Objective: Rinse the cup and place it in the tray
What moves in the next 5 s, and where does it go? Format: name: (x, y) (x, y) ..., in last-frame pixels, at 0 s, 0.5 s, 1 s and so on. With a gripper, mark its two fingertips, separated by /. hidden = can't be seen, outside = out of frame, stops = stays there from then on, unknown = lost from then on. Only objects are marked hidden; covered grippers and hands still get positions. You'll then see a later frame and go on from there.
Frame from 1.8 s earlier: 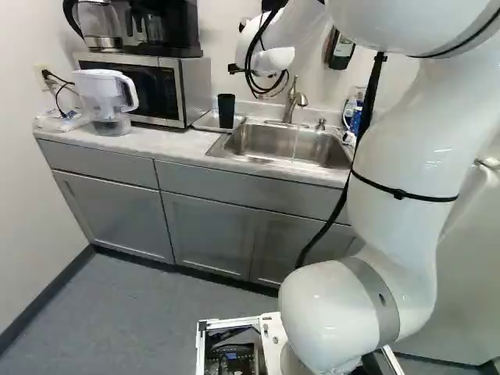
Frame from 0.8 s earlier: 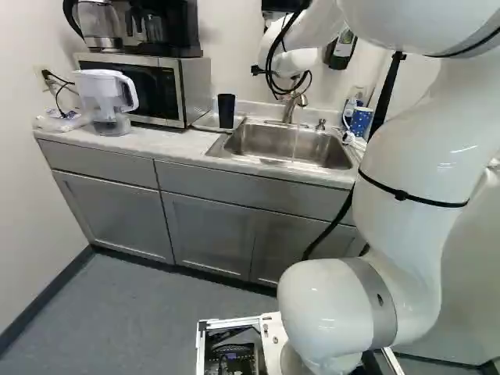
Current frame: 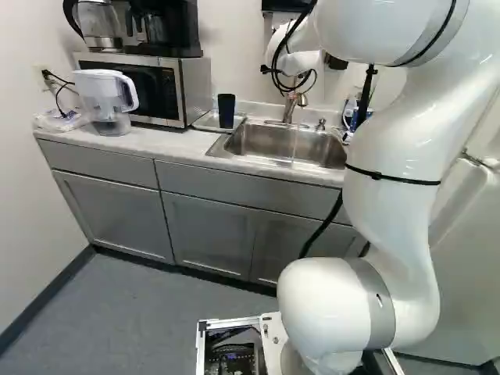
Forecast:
robot gripper: (269, 72)/(298, 77) (268, 72)/(298, 77) (268, 72)/(297, 78) (267, 73)/(296, 79) (265, 74)/(295, 80) (264, 75)/(294, 81) (263, 76)/(294, 82) (262, 76)/(294, 81) (261, 73)/(292, 79) (258, 75)/(290, 80) (257, 82)/(290, 87)

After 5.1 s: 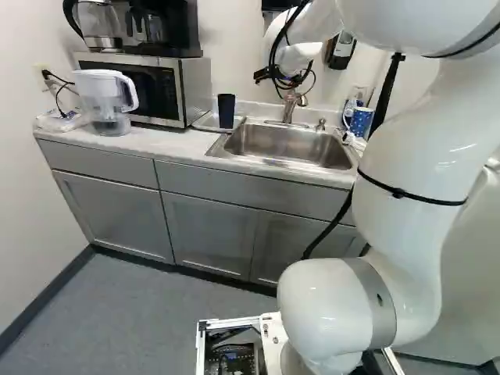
metal faucet handle: (292, 87) hidden hidden hidden (292, 87) (292, 87) (292, 87) (291, 87) (289, 86) (285, 83) (281, 83)
robot gripper: (257, 84)/(291, 88) (258, 93)/(292, 96) (260, 102)/(294, 105) (267, 113)/(303, 116) (278, 119)/(315, 124) stops

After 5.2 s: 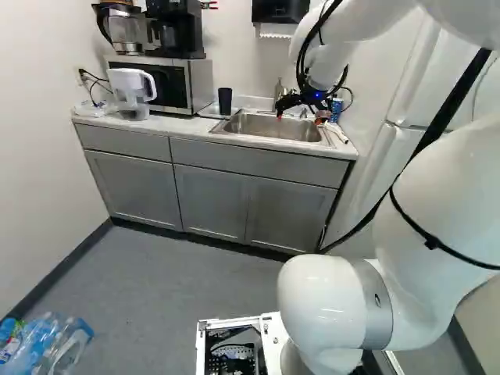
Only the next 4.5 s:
robot gripper: (280, 120)/(317, 124) (280, 120)/(317, 124) (280, 120)/(317, 124) (278, 123)/(315, 128) (275, 129)/(312, 133) (270, 138)/(308, 141) (268, 149)/(305, 152) (266, 160)/(303, 163) (264, 168)/(302, 172) (262, 176)/(301, 181)

